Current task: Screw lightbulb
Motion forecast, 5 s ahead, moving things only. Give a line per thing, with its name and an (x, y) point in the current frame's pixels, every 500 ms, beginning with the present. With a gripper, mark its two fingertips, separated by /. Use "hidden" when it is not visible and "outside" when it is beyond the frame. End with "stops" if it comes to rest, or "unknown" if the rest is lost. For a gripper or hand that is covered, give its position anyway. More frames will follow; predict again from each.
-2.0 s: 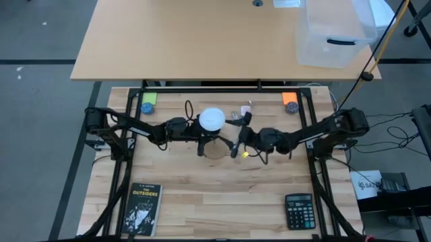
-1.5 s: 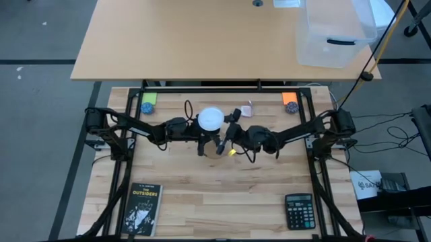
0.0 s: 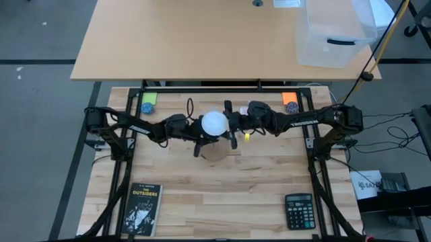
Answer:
white light bulb: (215, 124) (215, 126) (215, 127) (215, 127) (213, 125) (213, 119) (213, 115) (213, 115) (213, 117) (212, 120) (212, 123)
robot's left gripper: (217, 143)/(217, 146) (216, 147)/(216, 150) (216, 147)/(216, 150) (216, 147)/(216, 149) (217, 142)/(217, 145) (216, 133)/(217, 135) (215, 130)/(216, 132) (215, 130)/(216, 133) (216, 132)/(216, 134) (216, 137)/(217, 140) (217, 142)/(216, 145)
robot's right gripper: (209, 131)/(208, 122) (209, 133)/(208, 124) (209, 136)/(207, 122) (224, 140)/(221, 124) (214, 140)/(217, 125) (214, 139)/(218, 123) (209, 128)/(216, 113) (207, 119)/(213, 106) (206, 121)/(209, 111) (209, 127)/(208, 117) (210, 133)/(207, 123)

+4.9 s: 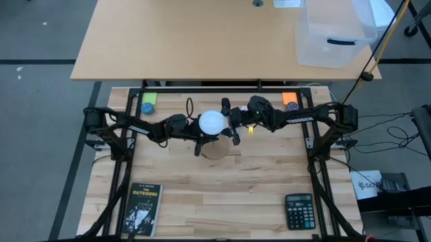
white light bulb: (212, 123) (213, 123) (213, 122) (213, 122) (213, 121) (211, 120) (210, 122) (209, 125) (215, 132) stops
lamp with round wooden base and black socket: (215, 143) (215, 143) (215, 144) (215, 144) (215, 144) (215, 143) (214, 144) (213, 146) (212, 151) stops
robot's left gripper: (217, 141)/(216, 144) (216, 142)/(216, 144) (217, 141)/(216, 144) (217, 139)/(217, 142) (216, 137)/(217, 140) (216, 136)/(217, 139) (217, 137)/(217, 140) (216, 144)/(216, 147) (215, 151)/(214, 153) stops
robot's right gripper: (210, 132)/(208, 122) (211, 139)/(207, 124) (218, 135)/(216, 119) (219, 140)/(221, 125) (215, 134)/(221, 120) (203, 127)/(210, 113) (204, 126)/(209, 115) (205, 130)/(206, 120) (212, 141)/(208, 131) (213, 144)/(208, 134) (214, 146)/(207, 133)

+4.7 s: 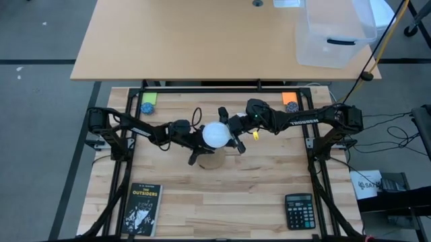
white light bulb: (216, 135) (212, 132) (210, 129) (211, 122) (211, 117) (208, 119) stops
lamp with round wooden base and black socket: (211, 153) (211, 152) (211, 151) (213, 145) stops
robot's left gripper: (213, 151)/(213, 153) (214, 150)/(213, 153) (214, 149)/(213, 152) (215, 142)/(215, 145) (214, 137)/(215, 140) (214, 136)/(215, 139) (214, 137)/(215, 139) (215, 141)/(215, 144) (217, 136)/(217, 139) (218, 134)/(219, 142) (219, 128)/(220, 137)
robot's right gripper: (214, 146)/(208, 134) (212, 142)/(208, 128) (221, 143)/(218, 129) (215, 142)/(218, 127) (205, 130)/(213, 118) (206, 122)/(214, 110) (205, 124)/(209, 116) stops

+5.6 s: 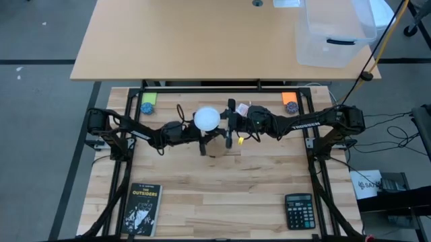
white light bulb: (207, 120) (207, 130) (209, 132) (209, 131) (212, 124) (211, 117) (209, 118) (209, 121) (209, 125) (210, 129) (211, 134)
lamp with round wooden base and black socket: (214, 141) (215, 150) (212, 154) (213, 153) (214, 147) (214, 141) (214, 141) (214, 142) (214, 145) (213, 149) (212, 152)
robot's left gripper: (219, 128)/(220, 134) (220, 141)/(219, 147) (219, 147)/(216, 153) (219, 145)/(217, 151) (220, 136)/(219, 143) (218, 127)/(219, 133) (217, 126)/(219, 132) (218, 130)/(219, 136) (219, 141)/(218, 147) (218, 147)/(216, 153) (218, 148)/(216, 154)
robot's right gripper: (208, 125)/(209, 117) (208, 134)/(207, 126) (209, 138)/(207, 130) (210, 142)/(207, 130) (217, 136)/(216, 122) (212, 132)/(214, 119) (203, 125)/(207, 113) (203, 125)/(205, 117) (206, 133)/(205, 124) (208, 141)/(205, 133) (208, 145)/(204, 135)

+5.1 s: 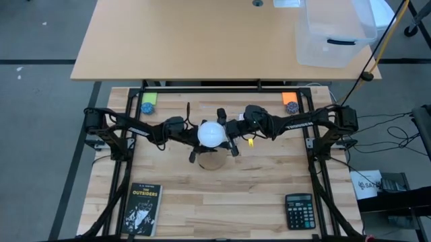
white light bulb: (211, 134) (211, 131) (211, 126) (209, 113) (209, 113) (207, 114) (208, 117) (210, 121) (212, 120) (220, 105) (227, 103)
lamp with round wooden base and black socket: (212, 153) (213, 151) (213, 147) (213, 138) (213, 137) (213, 138) (212, 140) (211, 147) (211, 154) (214, 147) (215, 143)
robot's left gripper: (218, 148)/(216, 154) (218, 148)/(216, 154) (219, 138)/(219, 144) (215, 124)/(217, 129) (215, 123)/(217, 129) (216, 125)/(218, 131) (218, 130)/(218, 136) (218, 145)/(216, 151) (217, 150)/(215, 156) (219, 134)/(219, 140) (218, 131)/(219, 139)
robot's right gripper: (208, 146)/(204, 134) (219, 141)/(214, 125) (227, 138)/(225, 123) (208, 130)/(213, 116) (203, 119)/(211, 107) (202, 118)/(207, 109) (205, 121)/(206, 113) (205, 131)/(204, 121) (205, 130)/(204, 121) (221, 106)/(224, 97) (227, 107)/(231, 99)

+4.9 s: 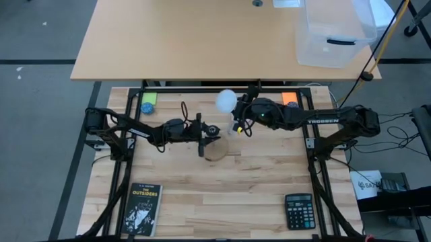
white light bulb: (227, 102) (230, 107) (234, 112) (240, 124) hidden hidden hidden (242, 145) stops
robot's left gripper: (219, 132)/(219, 138) (219, 131)/(220, 141) (215, 129)/(215, 140) (190, 119)/(193, 129) (179, 127)/(180, 127) (175, 130)/(175, 130) (175, 133)/(175, 133) (172, 133)/(172, 133) stops
robot's right gripper: (227, 106)/(230, 98) (231, 111)/(233, 103) (235, 116)/(238, 108) (241, 128)/(244, 121) (245, 140)/(247, 133) (244, 148)/(246, 141) (242, 149)/(244, 142) (242, 149)/(244, 142) (241, 149)/(243, 142) (241, 150)/(243, 141) (240, 138)/(242, 127)

